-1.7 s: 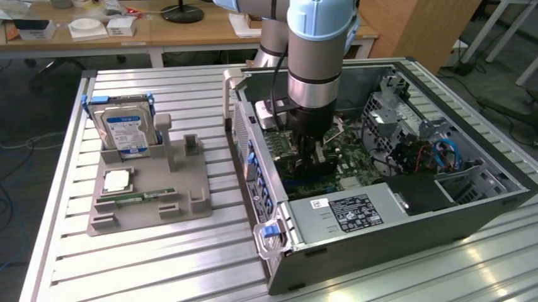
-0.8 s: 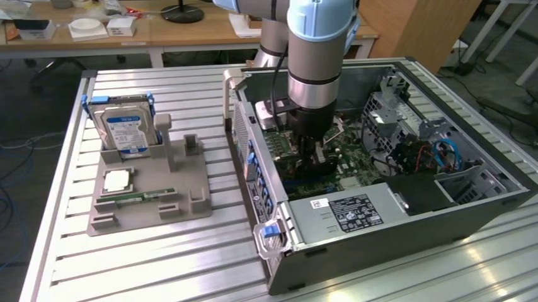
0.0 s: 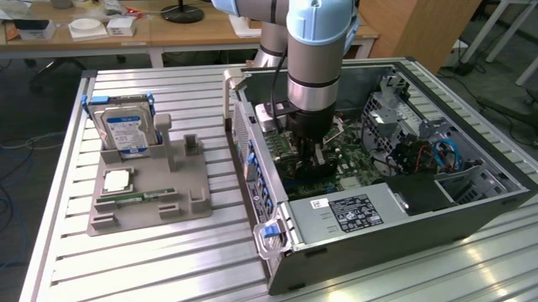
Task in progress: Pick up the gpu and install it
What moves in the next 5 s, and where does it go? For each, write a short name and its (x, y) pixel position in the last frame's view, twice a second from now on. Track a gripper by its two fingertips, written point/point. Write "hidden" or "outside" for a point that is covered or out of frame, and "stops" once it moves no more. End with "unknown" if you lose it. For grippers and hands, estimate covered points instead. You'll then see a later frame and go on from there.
gripper: (303, 170)/(306, 176) (303, 170)/(306, 177) (303, 170)/(306, 177) (303, 170)/(306, 177) (303, 170)/(306, 176) (302, 166)/(308, 180) (302, 166)/(308, 180) (302, 165)/(308, 179) (303, 164)/(309, 177) (303, 162)/(309, 175) (304, 159)/(310, 173)

